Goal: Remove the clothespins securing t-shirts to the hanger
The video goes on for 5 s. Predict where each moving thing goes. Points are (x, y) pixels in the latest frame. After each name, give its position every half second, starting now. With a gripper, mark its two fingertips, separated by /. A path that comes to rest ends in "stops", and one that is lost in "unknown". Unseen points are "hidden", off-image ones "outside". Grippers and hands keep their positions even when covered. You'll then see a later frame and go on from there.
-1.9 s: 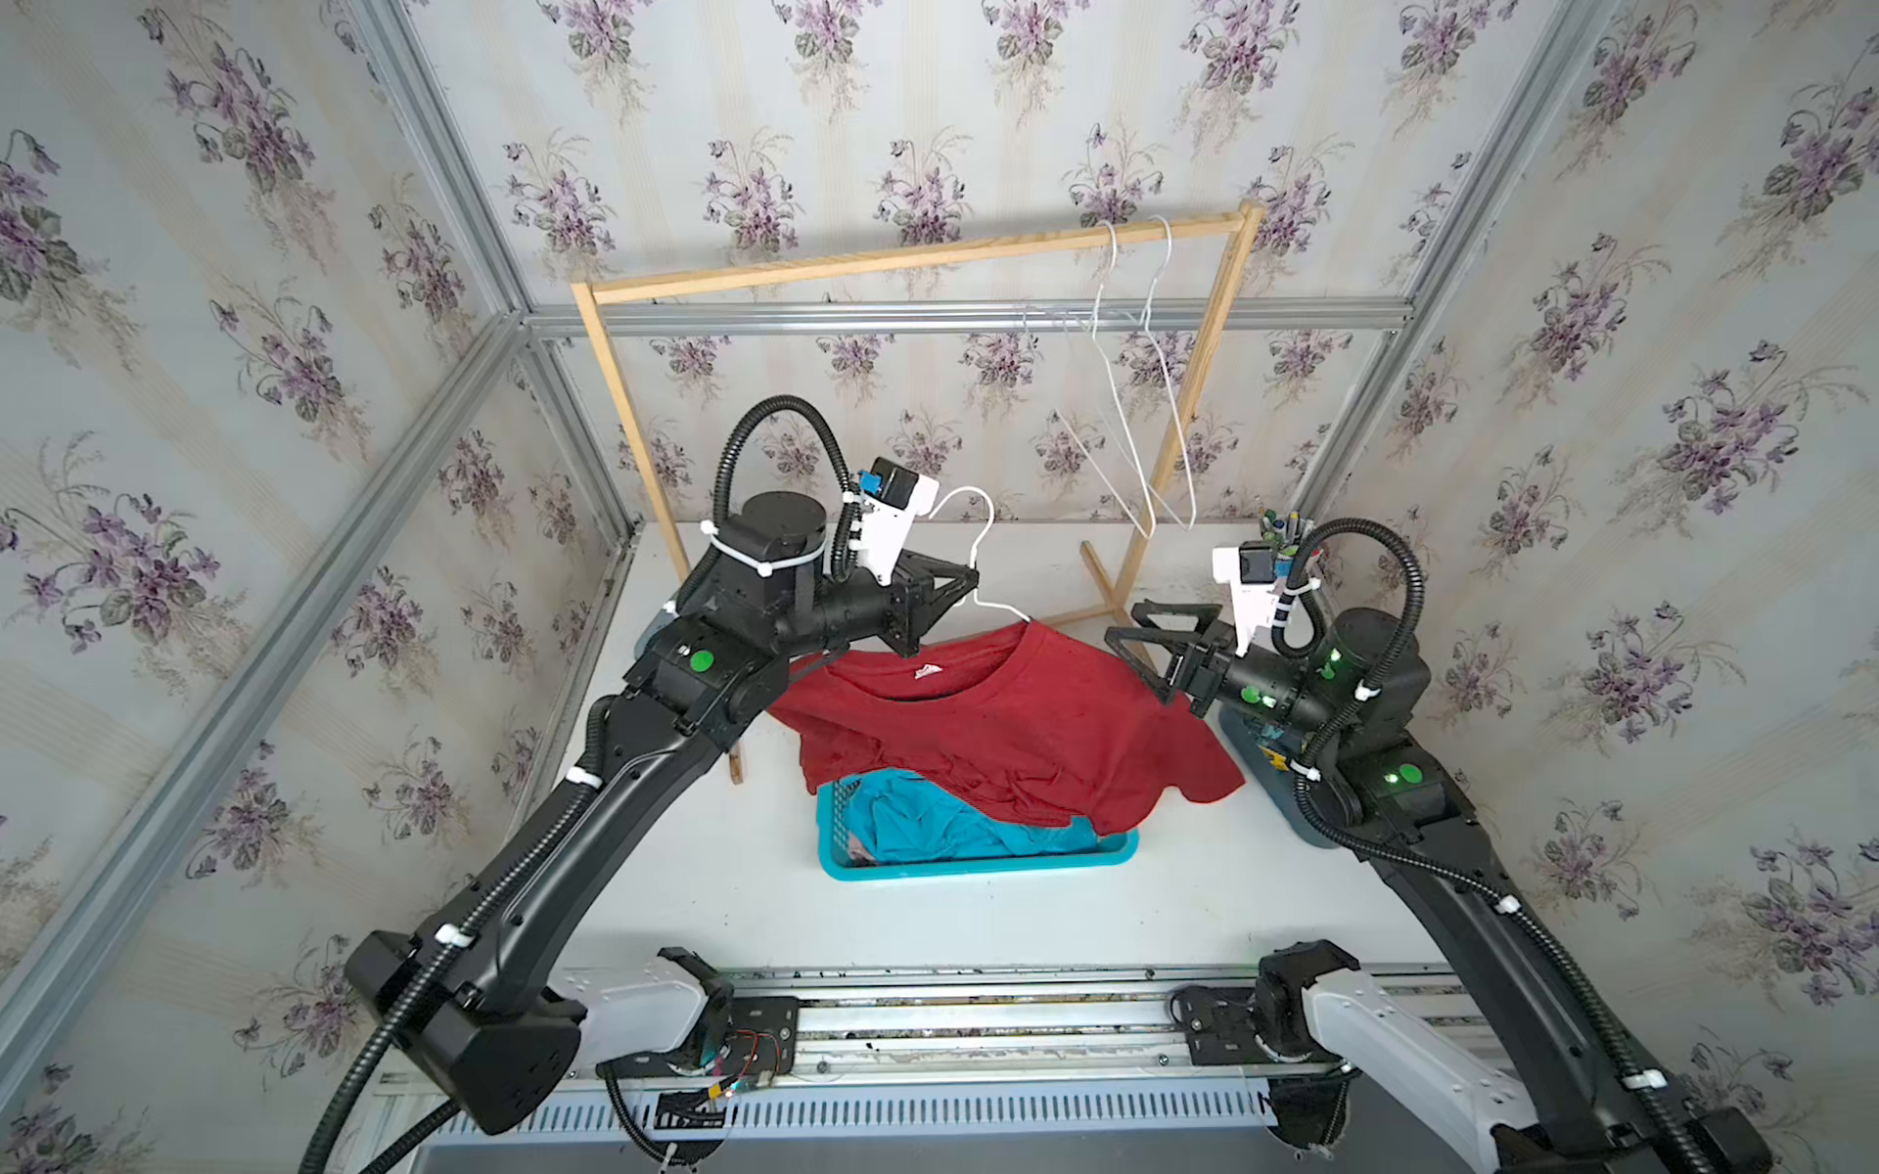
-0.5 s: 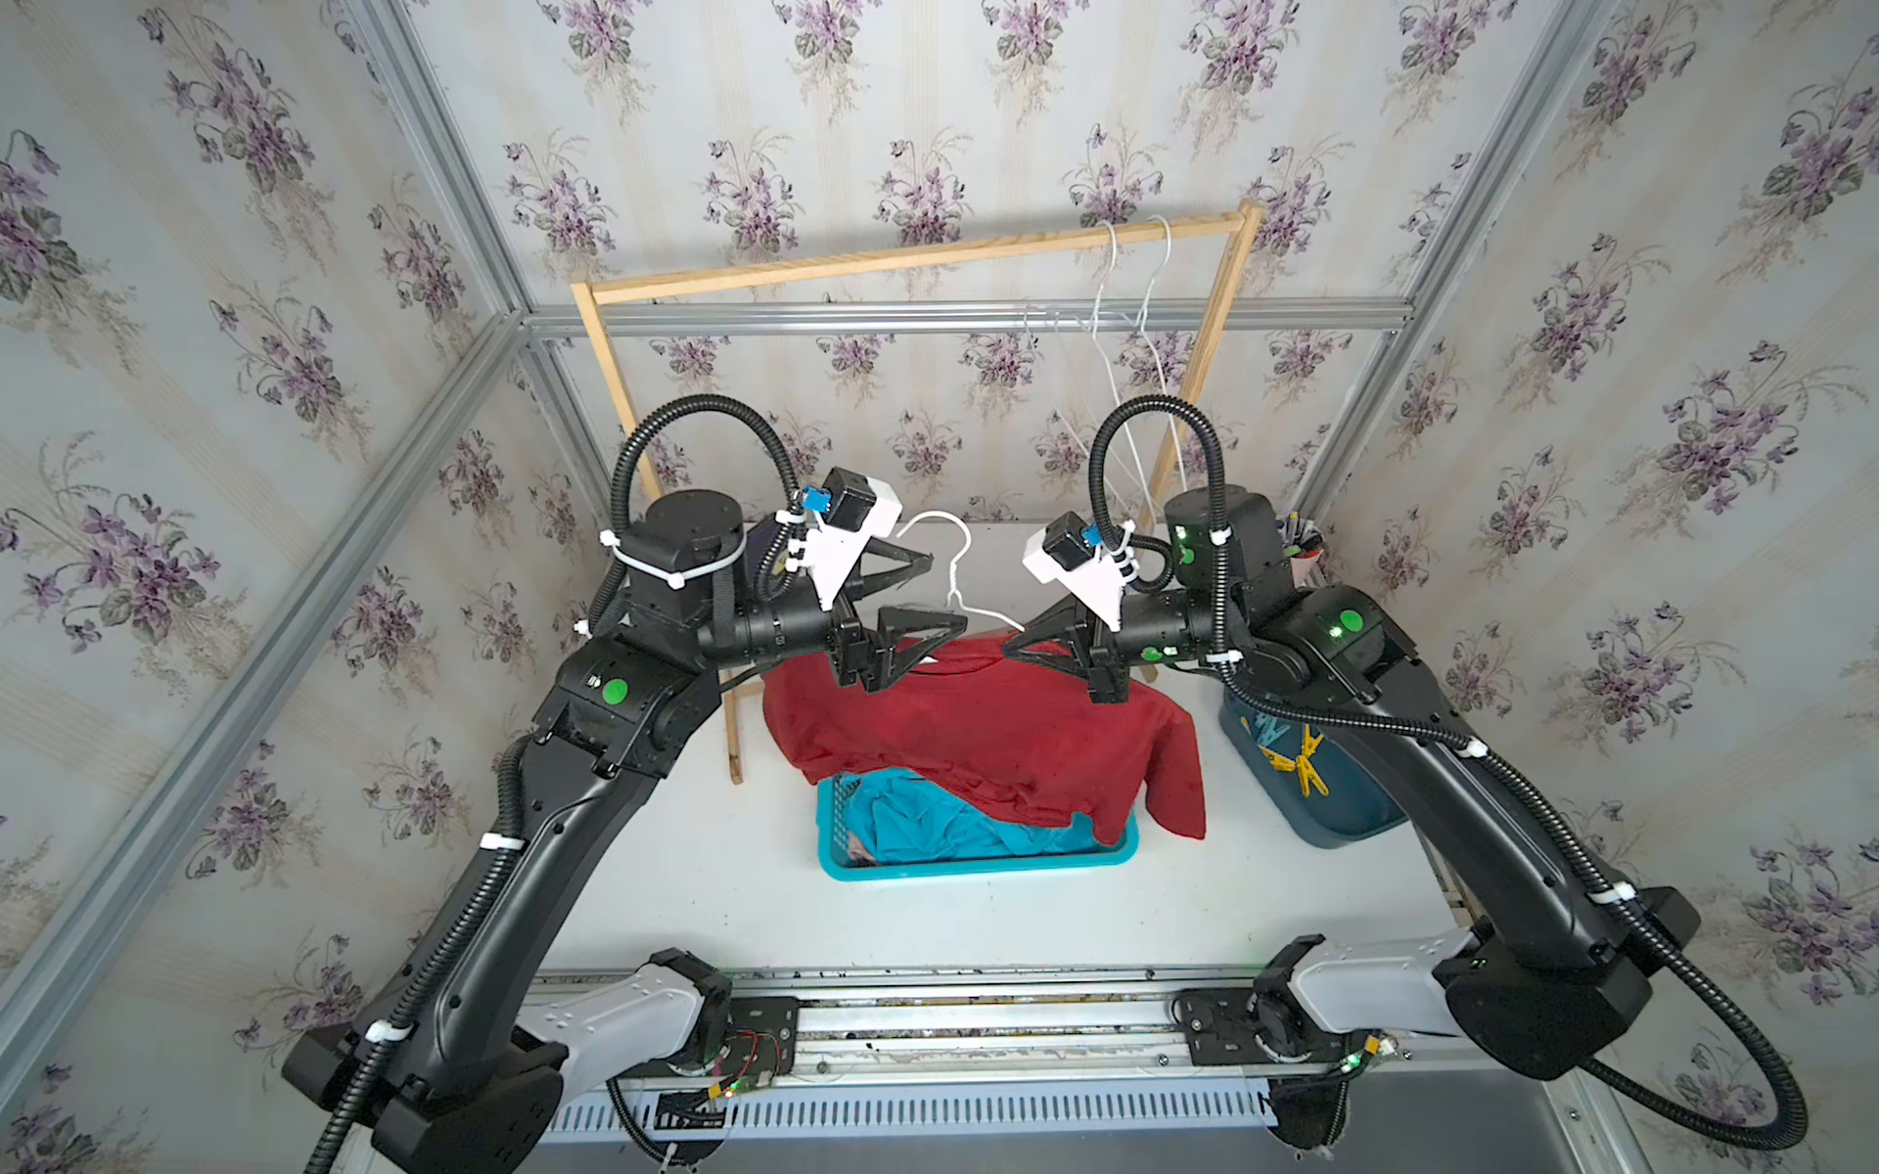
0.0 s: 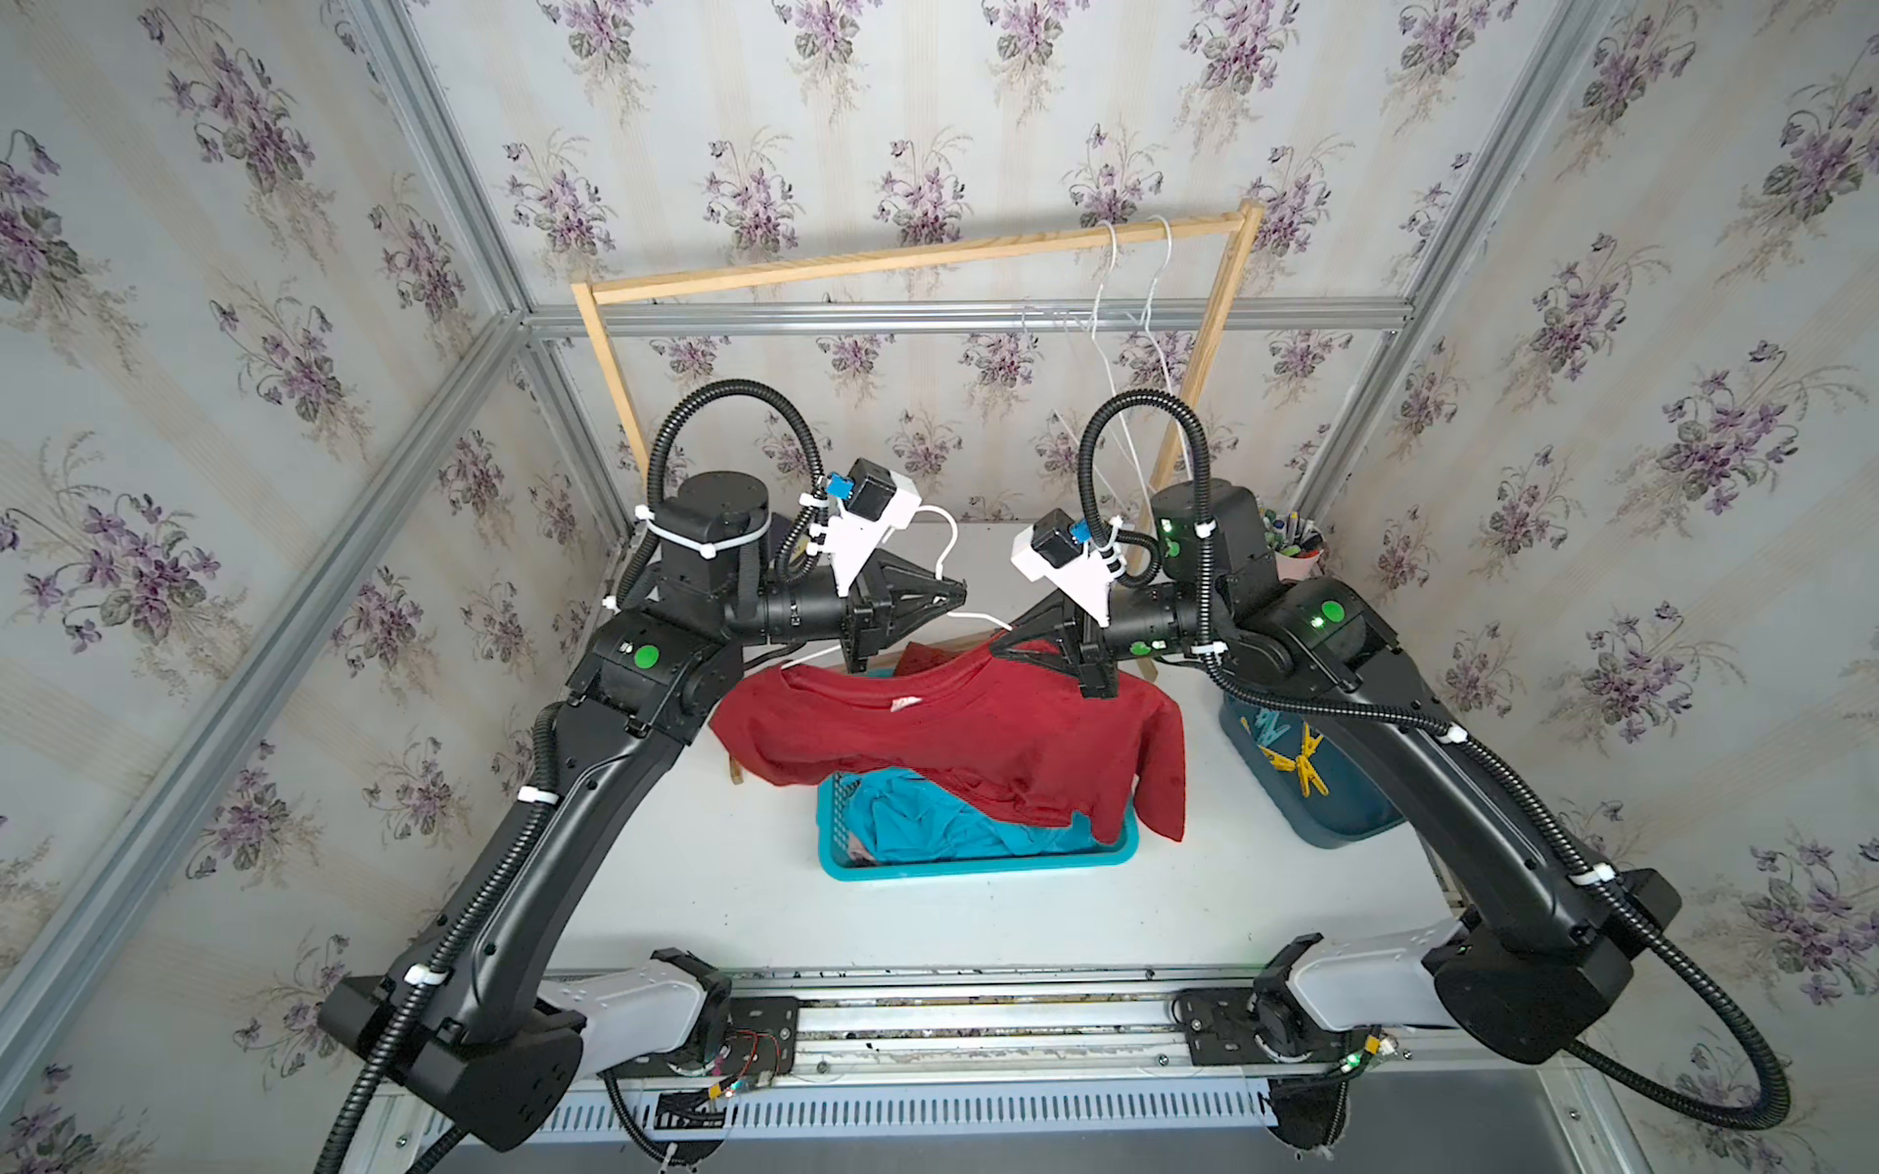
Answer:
red t-shirt: (957, 731) (910, 690) (896, 699) (919, 678) (928, 672) (943, 693) (924, 700) (911, 713) (908, 733) (904, 754) (903, 768)
white wire hanger: (939, 634) (881, 613) (875, 608) (863, 599) (884, 593) (963, 593) (963, 578) (958, 569) (944, 569) (930, 569) (889, 579)
robot's left gripper: (962, 591)/(964, 595) (886, 560)/(888, 563) (871, 555)/(873, 558) (849, 548)/(850, 551) (869, 543)/(871, 547) (960, 540)/(961, 544) (979, 512)/(981, 516) (978, 506)/(981, 509) (981, 512)/(983, 515) (980, 520)/(982, 523) (889, 536)/(891, 538)
robot's right gripper: (994, 644)/(995, 638) (1037, 635)/(1071, 582) (1054, 612)/(1056, 608) (1126, 584)/(1128, 582) (1183, 565)/(1185, 565) (1170, 583)/(1171, 582) (1087, 676)/(1087, 675) (1028, 731)/(1034, 730) (1039, 716)/(1083, 698) (1027, 732)/(1063, 695) (958, 743)/(1001, 681)

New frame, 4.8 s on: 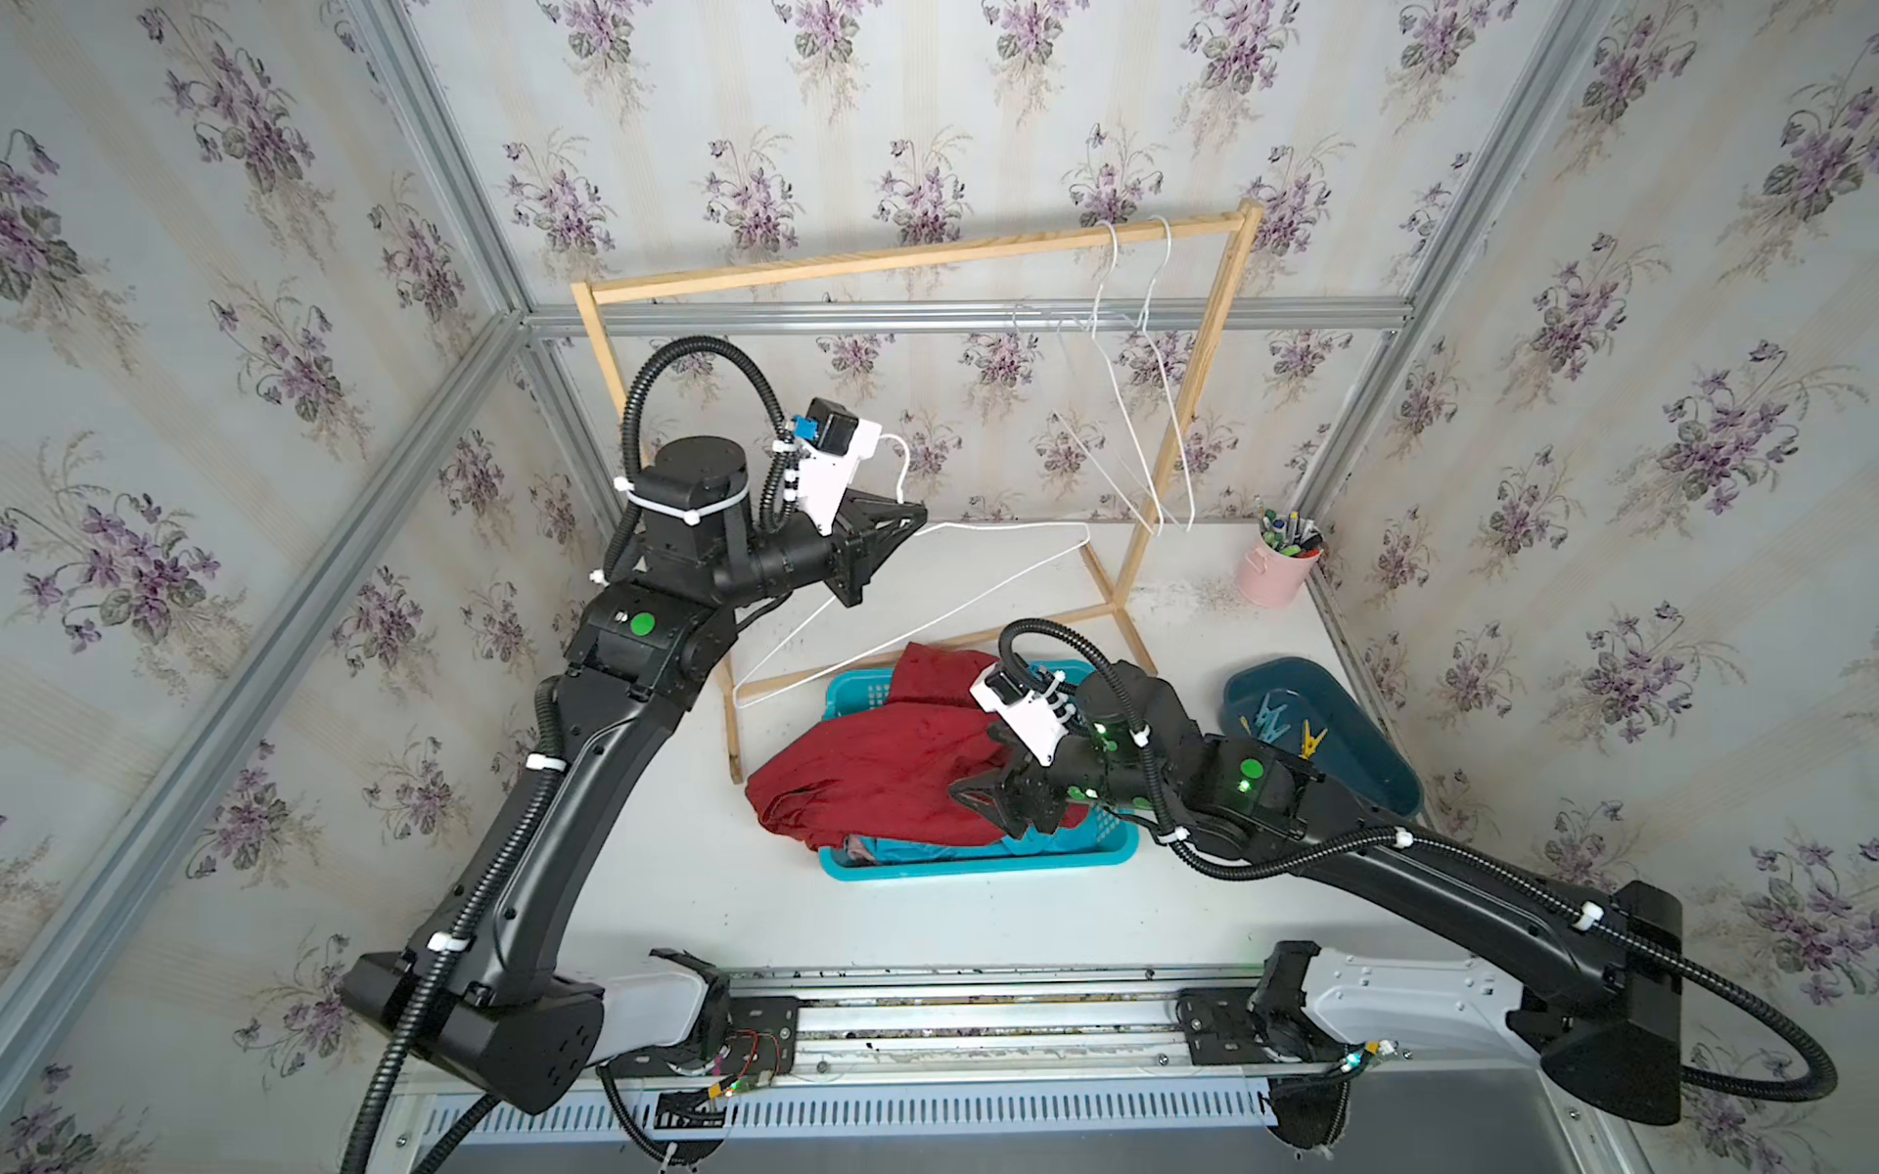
red t-shirt: (901, 766) (905, 770) (909, 774) (915, 765) (951, 747) (965, 743) stops
white wire hanger: (922, 569) (839, 593) (756, 617) (740, 618) (799, 598) (851, 605) (862, 612) (865, 617) (929, 561) (979, 458) (1002, 396)
robot's left gripper: (922, 513)/(925, 515) (833, 539)/(836, 541) (799, 550)/(803, 552) (789, 544)/(792, 545) (806, 533)/(809, 534) (847, 546)/(849, 548) (881, 605)/(881, 609) (883, 611)/(883, 617) (870, 553)/(889, 635) (816, 541)/(871, 609) (814, 540)/(870, 605)
robot's right gripper: (953, 785)/(989, 733) (903, 785)/(937, 720) (840, 818)/(865, 752) (884, 746)/(886, 741) (967, 725)/(978, 711) (967, 699)/(1004, 641) (982, 677)/(1015, 607) (979, 674)/(980, 670) (1022, 629)/(1023, 627) (1029, 521)/(1030, 521) (1032, 443)/(1034, 442)

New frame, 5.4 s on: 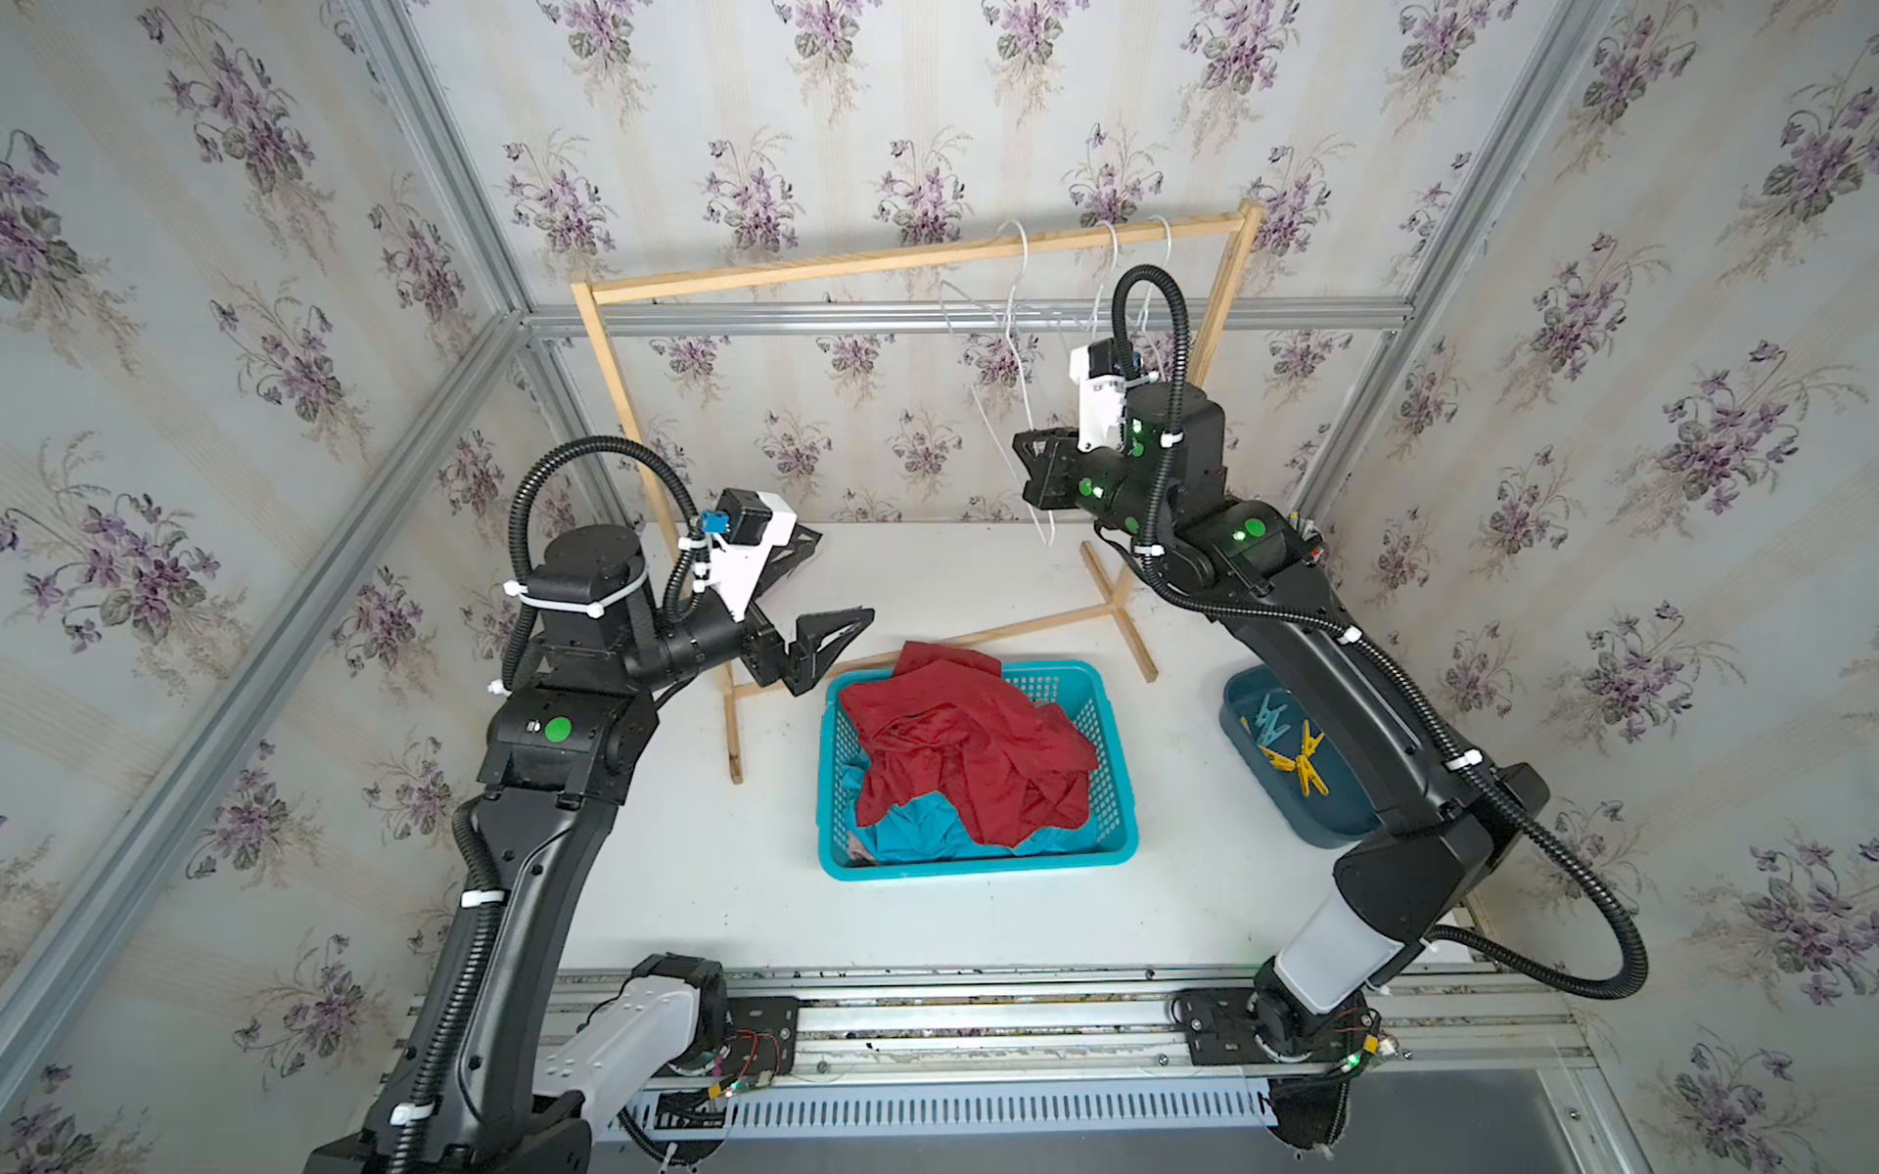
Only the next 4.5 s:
robot's left gripper: (813, 548)/(870, 613) (774, 554)/(846, 605) (685, 640)/(773, 648) (643, 724)/(728, 708) (670, 701)/(749, 691) (698, 709)/(771, 701) (726, 679)/(797, 680) stops
robot's right gripper: (1020, 438)/(1022, 438) (1008, 458)/(1078, 452) (1091, 592)/(1164, 565) (1202, 656)/(1284, 663) (1218, 687)/(1293, 702) (1211, 674)/(1284, 688) stops

